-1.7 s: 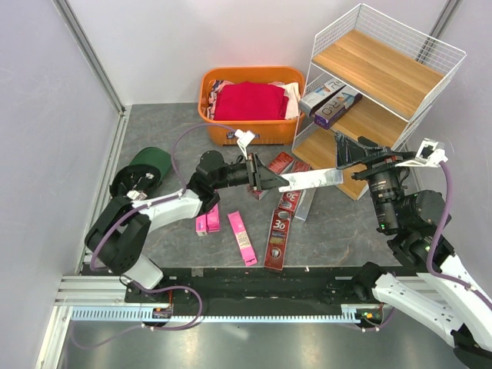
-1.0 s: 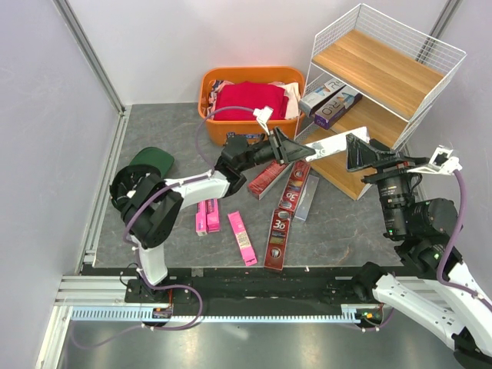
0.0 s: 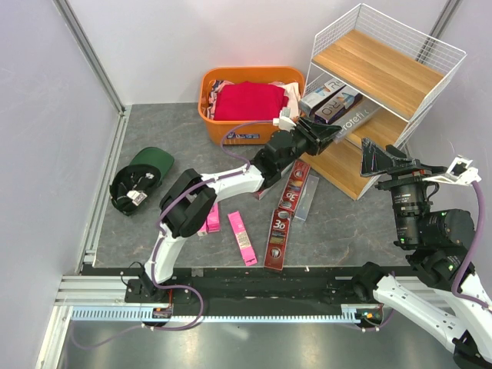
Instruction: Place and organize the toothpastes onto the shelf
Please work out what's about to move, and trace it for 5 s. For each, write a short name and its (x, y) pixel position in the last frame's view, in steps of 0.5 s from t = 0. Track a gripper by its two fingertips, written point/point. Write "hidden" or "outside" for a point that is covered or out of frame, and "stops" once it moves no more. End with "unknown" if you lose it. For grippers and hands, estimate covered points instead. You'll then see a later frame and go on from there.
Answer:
silver toothpaste box: (306, 198) (306, 198) (306, 198) (306, 198) (306, 198) (306, 198) (305, 198) (302, 200) (296, 200) (276, 174) (266, 166)
robot's left gripper: (337, 134)/(340, 128) (336, 129)/(340, 122) (340, 140)/(350, 128) (330, 156)/(346, 149) (303, 183)/(325, 183) (298, 187)/(320, 192) (303, 194)/(323, 200) (305, 200)/(316, 203) (296, 201)/(305, 204) (269, 168)/(277, 169) (270, 166)/(271, 167)
robot's right gripper: (365, 137)/(387, 144) (363, 138)/(386, 145) (366, 139)/(388, 145) (359, 138)/(382, 144) (348, 140)/(371, 146) (339, 142)/(363, 147) (338, 142)/(363, 147) (338, 142)/(363, 147) (337, 142)/(362, 147) (307, 148)/(332, 147) (265, 163)/(284, 151)

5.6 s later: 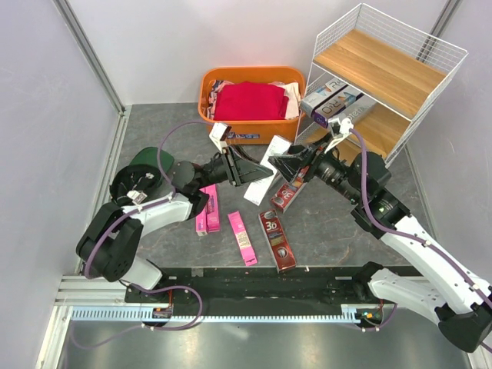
silver toothpaste box: (268, 170) (272, 174) (285, 168) (323, 160) (324, 159) (323, 159) (321, 163) (322, 163) (336, 153) (358, 142) (363, 130)
robot's left gripper: (275, 170)/(273, 172) (280, 175)/(276, 177) (283, 170)/(278, 178) (285, 166)/(282, 174) (297, 172)/(294, 178) (301, 169)/(297, 176) (303, 171)/(300, 175) (297, 176)/(296, 177) (315, 164)/(316, 163) (337, 154)/(341, 152) (345, 142)/(350, 138)
robot's right gripper: (270, 158)/(285, 149) (269, 160)/(275, 154) (279, 155)/(285, 151) (330, 145)/(336, 143) (326, 143)/(333, 142) (325, 144)/(332, 142) (325, 143)/(339, 141) (344, 138)/(365, 141) (351, 140)/(373, 142) (354, 142)/(377, 145) (360, 144)/(383, 147)

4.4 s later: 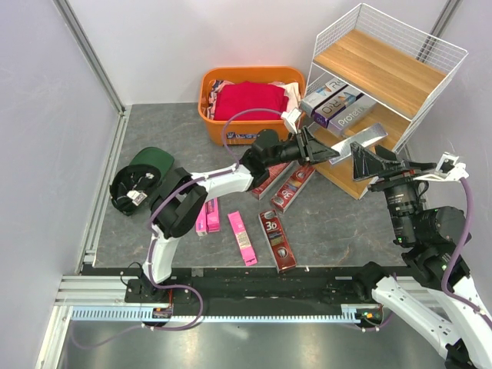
silver toothpaste box: (357, 144) (362, 132) (366, 125) stops
red 3D toothpaste box: (278, 241) (278, 241) (278, 241) (278, 241) (278, 241) (278, 241) (278, 241) (278, 241) (278, 241) (278, 238) (281, 207)
robot's left gripper: (335, 156)/(338, 153) (345, 144)/(350, 140) (350, 138)/(356, 132) (347, 151)/(362, 141) (324, 162)/(341, 159) (287, 174)/(309, 176) (242, 190)/(266, 190) (217, 188)/(238, 181) (218, 197)/(238, 189) (220, 198)/(239, 190) (219, 191)/(238, 185)
robot's right gripper: (354, 142)/(376, 145) (360, 144)/(382, 147) (360, 144)/(383, 147) (360, 144)/(383, 148) (354, 144)/(377, 147) (340, 144)/(364, 145) (289, 166)/(312, 163) (267, 215)/(290, 206) (265, 229)/(286, 219) (266, 231)/(279, 225) (262, 199)/(277, 194)

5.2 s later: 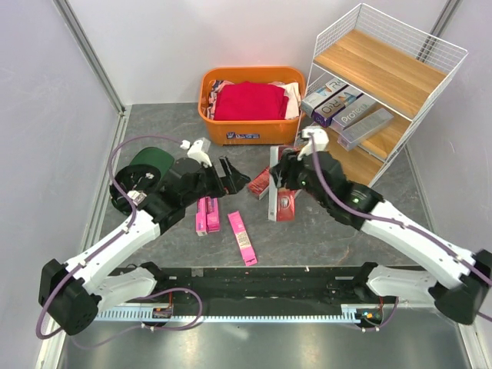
red 3D toothpaste box: (282, 183) (312, 158) (317, 153) (321, 151) (319, 148) (303, 132) (327, 83) (348, 48) (344, 57) (336, 49) (333, 53)
robot's left gripper: (228, 181)/(248, 178) (262, 167)/(283, 177) (277, 170)/(297, 188) (293, 173)/(313, 189) (300, 178)/(310, 186) (285, 165)/(294, 171) (298, 117)/(304, 123) (322, 83)/(325, 83) (323, 89)/(325, 84) (320, 83)/(322, 77) (321, 81)/(322, 73)
robot's right gripper: (272, 169)/(288, 167) (311, 138)/(324, 142) (317, 133)/(329, 139) (321, 132)/(332, 138) (320, 131)/(334, 138) (321, 127)/(340, 137) (345, 127)/(363, 136) (353, 129)/(373, 137) (325, 104)/(342, 106) (321, 95)/(321, 95) (315, 91)/(315, 91)

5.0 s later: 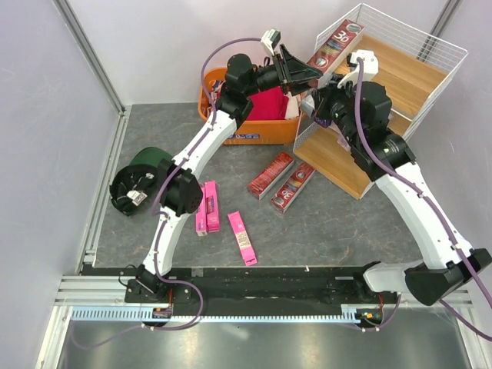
red 3D toothpaste box: (334, 52) (331, 55) (334, 52) (343, 45) stops
red 3D toothpaste box: (271, 175) (271, 175) (271, 175) (271, 175) (271, 175) (271, 175) (271, 175) (269, 166) (265, 144) (265, 132) (271, 133)
robot's left gripper: (321, 82)/(322, 73) (323, 83)/(325, 73) (320, 82)/(323, 69) (314, 86)/(317, 77) (278, 123)/(293, 120) (244, 157)/(267, 160) (251, 178)/(273, 185) (257, 183)/(268, 187) (254, 163)/(266, 167) (249, 147)/(262, 151) (259, 148)/(272, 153)
robot's right gripper: (316, 91)/(316, 91) (305, 85)/(305, 85) (307, 79)/(307, 79) (320, 68)/(320, 68) (311, 69)/(311, 69) (308, 79)/(308, 79) (307, 83)/(307, 83) (305, 89)/(308, 89) (293, 100)/(309, 100) (280, 102)/(298, 102) (272, 110)/(283, 110)

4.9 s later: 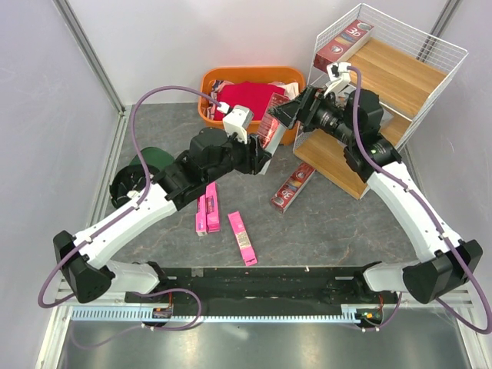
red 3D toothpaste box: (270, 133) (276, 135) (290, 129) (304, 116) (303, 112) (309, 106) (335, 88) (359, 71) (364, 69) (365, 68) (367, 66)
robot's left gripper: (257, 149)/(270, 154) (255, 141)/(279, 151) (244, 121)/(259, 127) (266, 128)/(262, 134) (281, 134)/(277, 138) (285, 131)/(281, 133) (310, 103)/(309, 102) (339, 94)/(341, 90) (345, 87)/(347, 82) (349, 85)/(352, 73) (348, 87)/(353, 74)
robot's right gripper: (271, 110)/(288, 109) (276, 113)/(283, 114) (300, 107)/(307, 107) (319, 94)/(327, 93) (314, 91)/(321, 90) (320, 84)/(337, 84) (360, 74)/(385, 82) (369, 80)/(370, 81) (348, 88)/(348, 88) (343, 90)/(343, 90) (338, 87)/(338, 87)

